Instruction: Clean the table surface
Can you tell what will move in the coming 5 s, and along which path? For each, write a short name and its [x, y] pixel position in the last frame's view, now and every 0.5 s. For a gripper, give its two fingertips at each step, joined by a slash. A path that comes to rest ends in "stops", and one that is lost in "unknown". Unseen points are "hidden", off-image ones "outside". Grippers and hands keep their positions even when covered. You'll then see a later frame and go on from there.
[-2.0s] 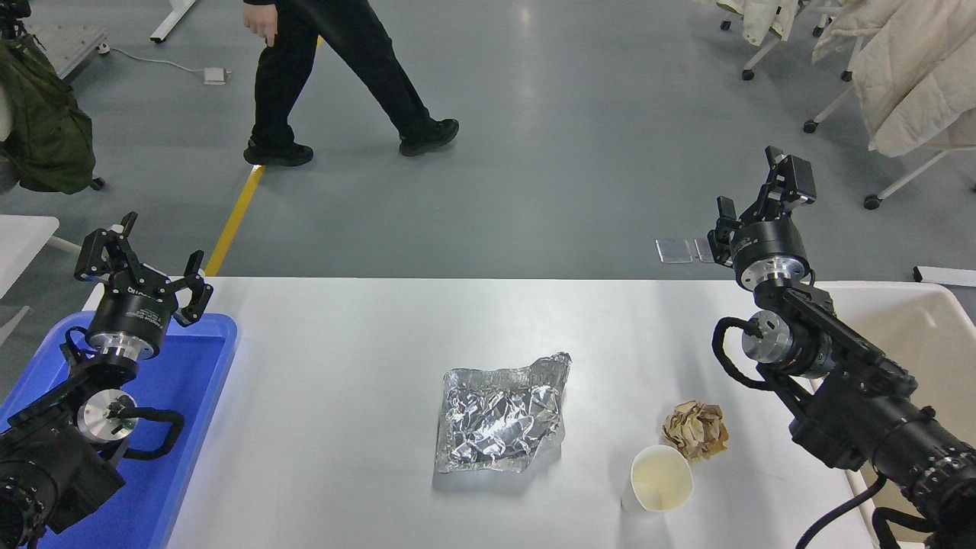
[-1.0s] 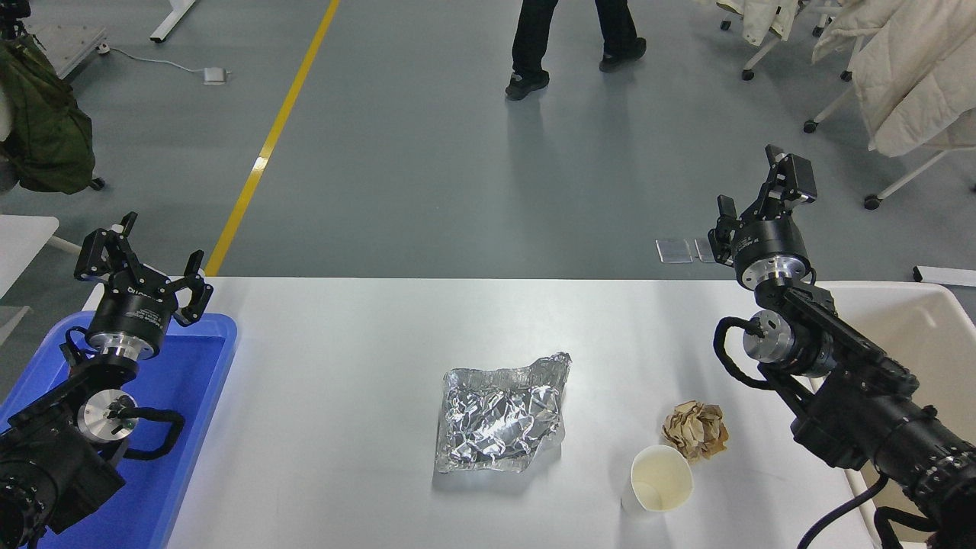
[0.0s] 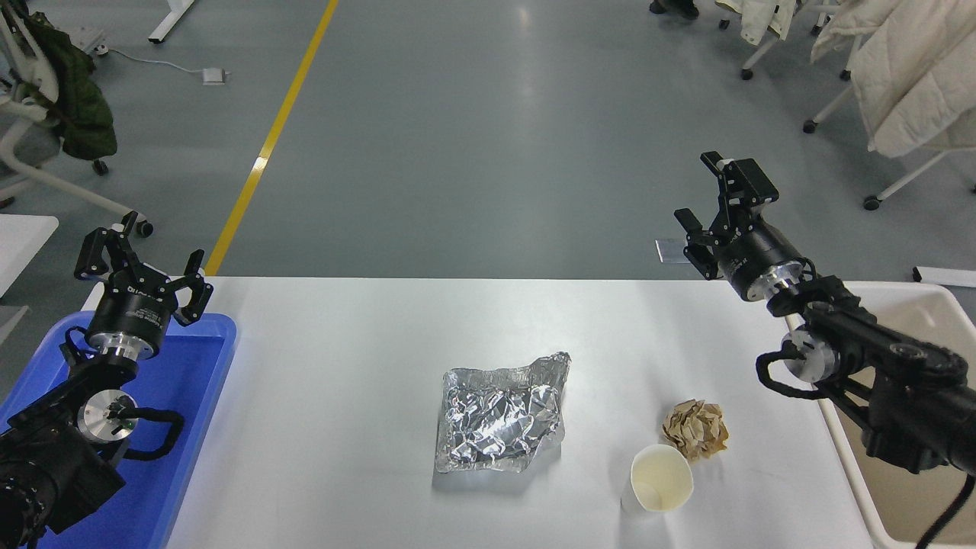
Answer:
white paper cup: [656, 482] [656, 482] [656, 482] [656, 482] [656, 482] [656, 482] [656, 482] [656, 482] [656, 482] [642, 497] [649, 487]
robot's right gripper: [701, 152]/[678, 204] [634, 253]/[657, 286] [708, 332]/[748, 345] [791, 444]/[842, 458] [769, 479]/[823, 512] [700, 483]/[749, 519] [658, 479]/[705, 515] [645, 472]/[691, 506] [631, 482]/[667, 507] [640, 498]/[640, 498] [653, 495]/[653, 495]

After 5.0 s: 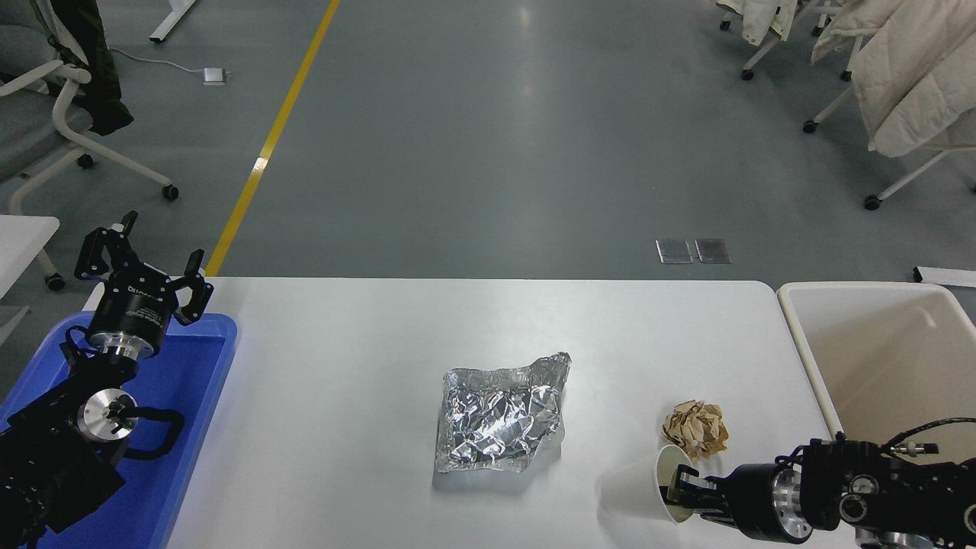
white paper cup: [650, 486] [737, 432] [881, 338] [946, 317] [973, 300] hidden hidden hidden [965, 403] [946, 404] [862, 477]
robot's right gripper: [653, 495]/[653, 495] [728, 457]/[728, 457] [878, 348]/[878, 348] [964, 322]/[964, 322] outside outside outside outside outside [940, 388]/[972, 444] [938, 377]/[970, 435]

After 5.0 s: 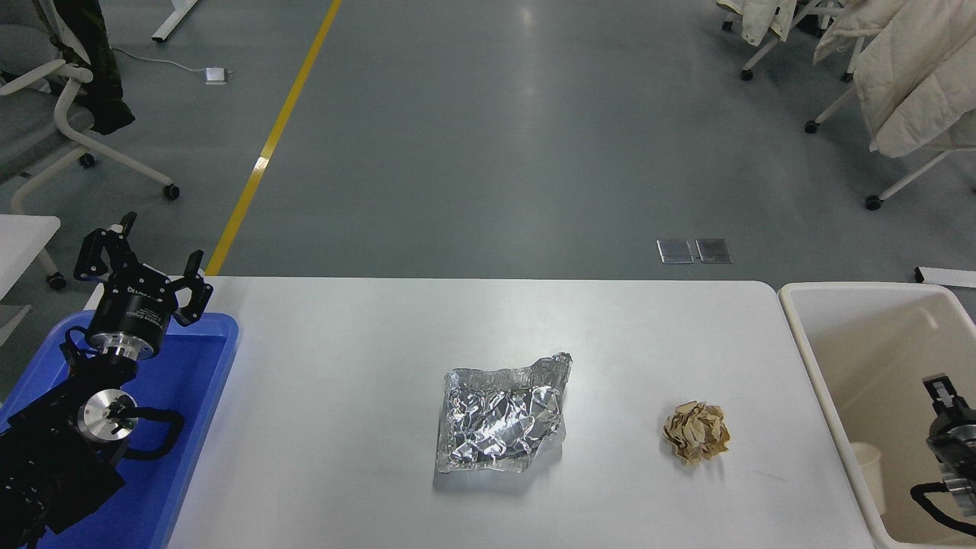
robot's right gripper: [937, 377]/[969, 435] outside [935, 294]/[910, 351] [793, 256]/[758, 305] [731, 226]/[690, 271] [719, 222]/[677, 266] [702, 222]/[666, 269] [614, 262]/[635, 294] [567, 347]/[607, 334] [562, 390]/[610, 368] [544, 398]/[599, 392]

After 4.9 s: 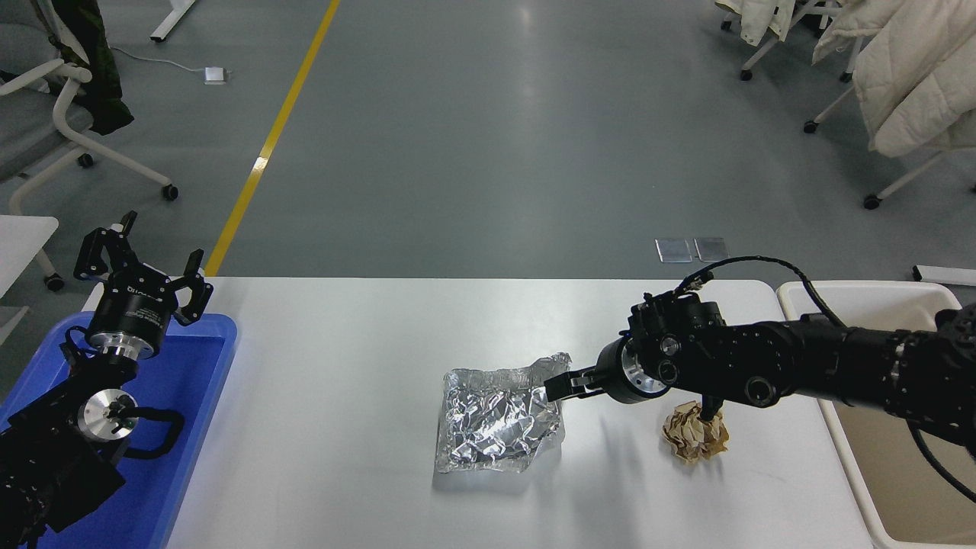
crinkled aluminium foil sheet: [502, 416] [503, 417] [509, 420] [525, 422] [525, 421] [547, 380] [647, 320] [725, 280] [816, 246] [886, 285] [912, 350]
robot's right gripper: [547, 396]/[602, 387] [542, 409]/[597, 409] [558, 408]/[595, 408] [572, 408]/[572, 408] [571, 405]/[571, 405] [590, 367]/[590, 367] [695, 307]/[695, 307] [762, 272]/[762, 272] [861, 252]/[861, 252] [954, 311]/[954, 311] outside

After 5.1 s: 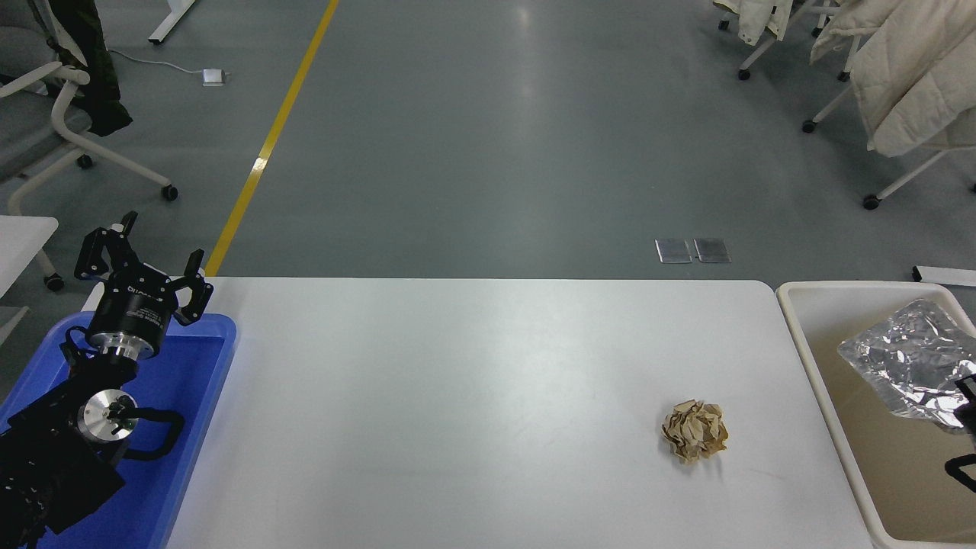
robot's right gripper: outside [966, 415]/outside [960, 389]/outside [939, 323]/[949, 385] [839, 256]/[817, 312] [773, 201]/[732, 249] [730, 194]/[688, 238] [728, 199]/[686, 243] [726, 207]/[685, 251] [710, 209]/[679, 259] [678, 249]/[678, 300]

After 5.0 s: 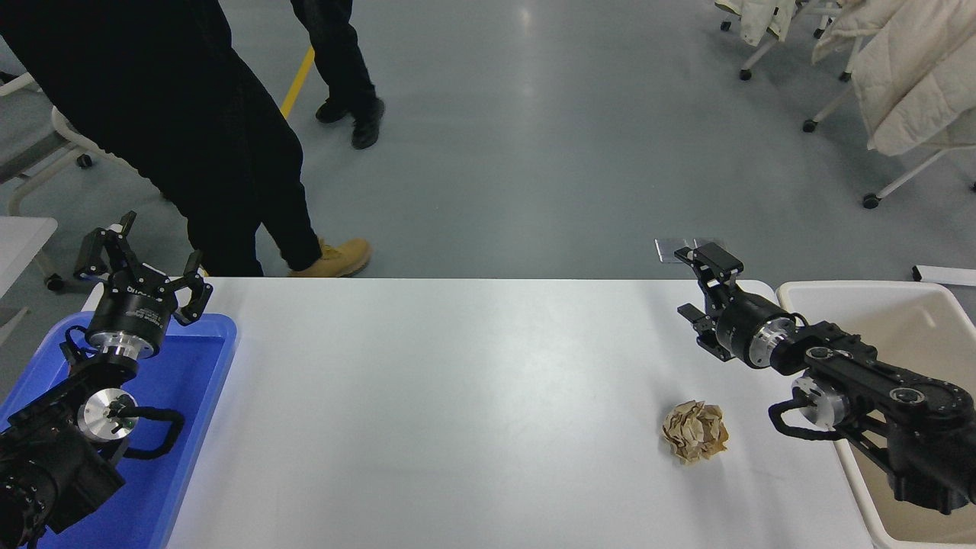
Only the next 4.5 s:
crumpled brown paper ball: [695, 430] [695, 430] [695, 430] [695, 430] [695, 430] [692, 433] [686, 433] [677, 440] [708, 414] [823, 345]
robot's right gripper: [678, 249]/[679, 300] [717, 289]/[748, 333] [716, 391]/[765, 421] [688, 412]/[739, 442] [673, 409]/[722, 439] [658, 413]/[704, 443] [662, 411]/[694, 433] [670, 424]/[670, 424] [699, 398]/[699, 398] [819, 314]/[819, 314]

